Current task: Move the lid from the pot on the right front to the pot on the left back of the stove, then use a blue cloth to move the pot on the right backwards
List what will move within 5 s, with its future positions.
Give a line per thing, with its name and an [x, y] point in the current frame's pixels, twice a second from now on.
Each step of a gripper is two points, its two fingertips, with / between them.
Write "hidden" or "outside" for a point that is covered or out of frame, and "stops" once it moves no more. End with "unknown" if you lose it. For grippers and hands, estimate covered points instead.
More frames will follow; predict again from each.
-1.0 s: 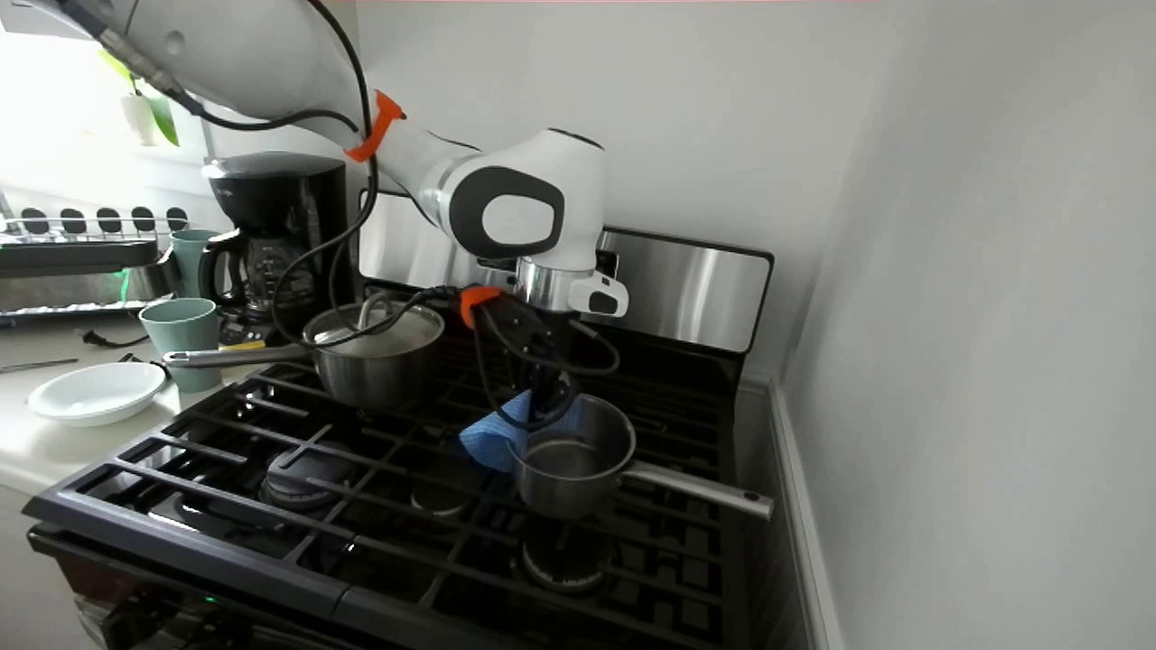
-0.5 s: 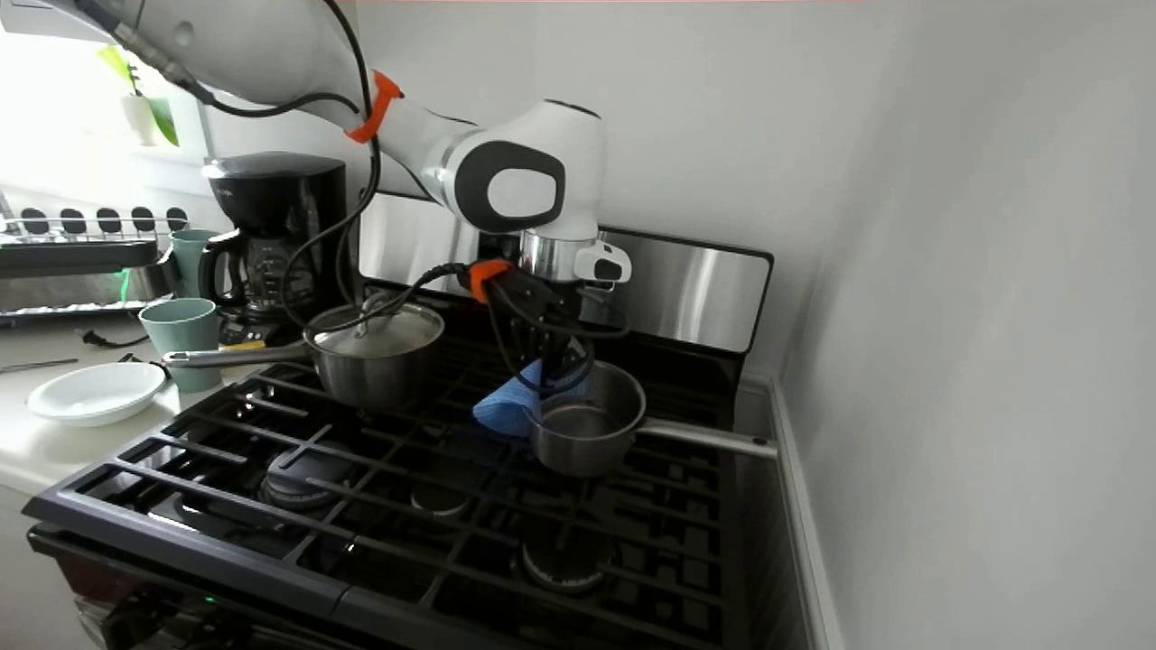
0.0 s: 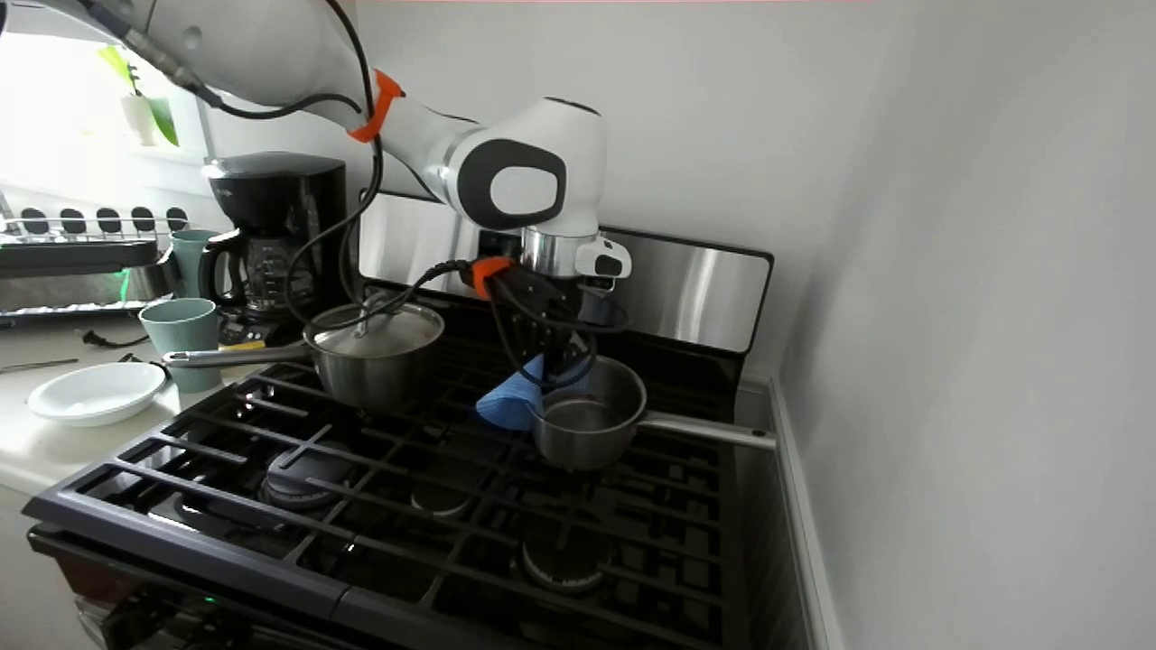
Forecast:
blue cloth: [526, 392] [523, 395] [534, 390] [544, 388] [548, 388] [551, 386] stops
gripper: [548, 395]/[544, 393] [541, 397]/[538, 395] [552, 391]/[549, 389] [560, 392]/[556, 390] [568, 394]/[557, 390] [594, 389]/[556, 378] [616, 361]/[564, 348] [640, 313]/[589, 300] [643, 293]/[600, 277] [611, 291]/[573, 273] unknown

